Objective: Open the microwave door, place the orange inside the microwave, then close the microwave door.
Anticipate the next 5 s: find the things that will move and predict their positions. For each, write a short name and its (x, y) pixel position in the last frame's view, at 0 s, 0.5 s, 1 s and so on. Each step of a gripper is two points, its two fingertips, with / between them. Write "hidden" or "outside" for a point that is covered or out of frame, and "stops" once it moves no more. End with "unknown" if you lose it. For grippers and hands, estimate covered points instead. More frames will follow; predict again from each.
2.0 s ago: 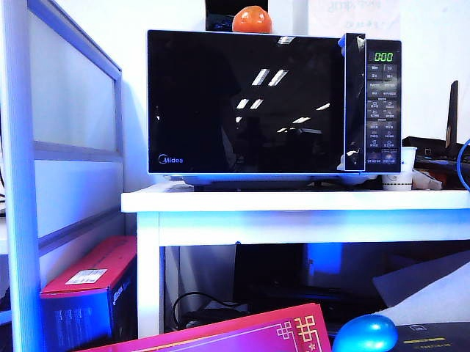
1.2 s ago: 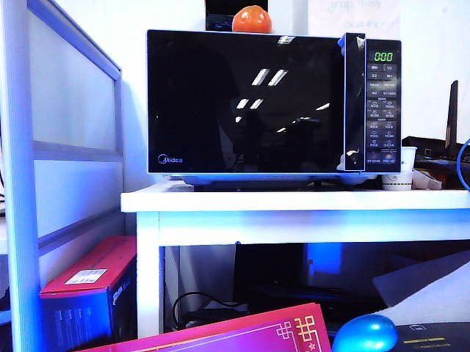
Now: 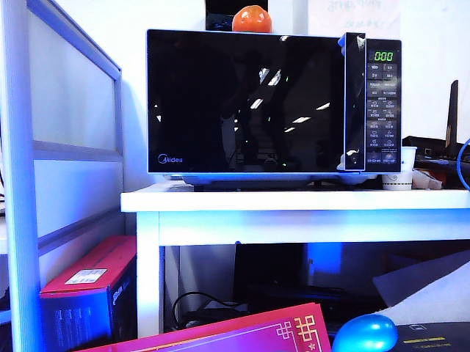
right gripper: outside outside outside (345, 0)/(380, 7) (339, 43)/(385, 45) (327, 63)/(376, 67) (339, 74)/(383, 78) (327, 75)/(372, 78) (335, 80)/(366, 80) (338, 82)/(366, 82) (342, 79)/(368, 80)

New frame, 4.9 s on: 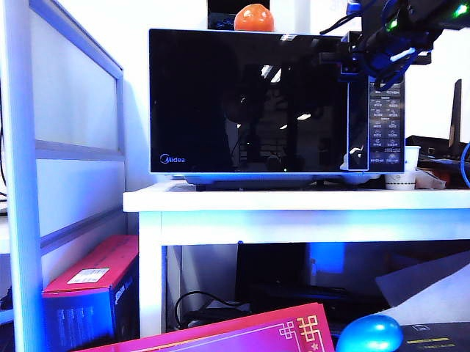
right gripper: (342, 80)/(368, 81) (341, 77)/(370, 78) (328, 70)/(371, 73) (332, 41)/(373, 43) (342, 34)/(372, 33) outside (343, 48)/(373, 48) (339, 44)/(371, 45) (343, 47)/(373, 46) (350, 34)/(389, 31) outside

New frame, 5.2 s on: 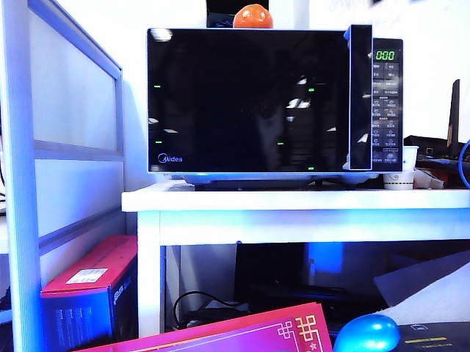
black microwave door: (260, 100) (258, 100) (259, 100) (261, 97) (266, 94) (264, 96) (263, 97) (262, 98) (264, 94) (267, 90) (268, 91)
right gripper: outside (343, 48)/(375, 46) (335, 31)/(370, 32) (337, 14)/(372, 20) outside (340, 5)/(375, 11) outside (339, 31)/(374, 37) outside outside outside

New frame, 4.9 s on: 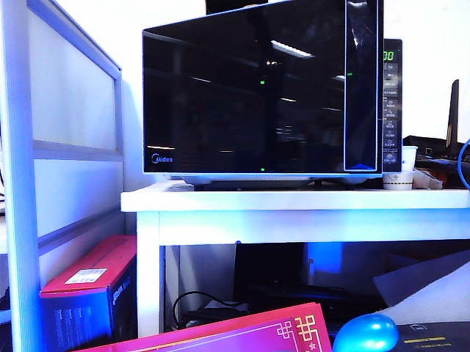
black microwave door: (268, 91) (268, 92) (265, 91) (247, 89) (222, 88) (216, 88) (188, 88) (137, 88) (118, 89) (98, 90) (79, 91)

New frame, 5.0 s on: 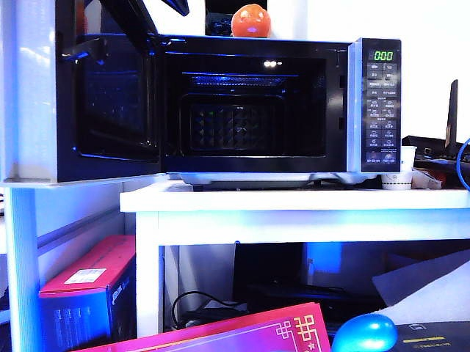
orange: (252, 22) (252, 22) (251, 22) (250, 23) (249, 23) (246, 23) (243, 21) (244, 21) (248, 18) hidden (281, 13)
right gripper: outside outside (253, 1)/(280, 6) (238, 6)/(270, 15) (235, 5)/(268, 11) (225, 5)/(259, 8) (225, 21)/(262, 25) (225, 23)/(263, 26) (229, 16)/(267, 15) outside (261, 18)/(302, 8)

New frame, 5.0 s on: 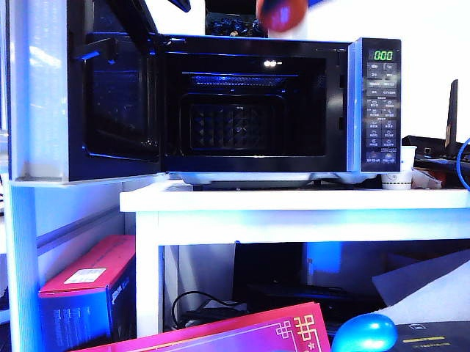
orange: (282, 10) (269, 80) (266, 120) (266, 117) (279, 126) (264, 133) (255, 133) (249, 131) (246, 128) (249, 126) (250, 125)
right gripper: (261, 15)/(303, 4) (249, 88)/(289, 75) (246, 128)/(283, 111) (247, 125)/(285, 110) (263, 134)/(296, 119) (248, 142)/(281, 127) (239, 140)/(272, 126) (233, 138)/(266, 124) (230, 134)/(263, 122) (233, 132)/(266, 122) (233, 130)/(267, 122)

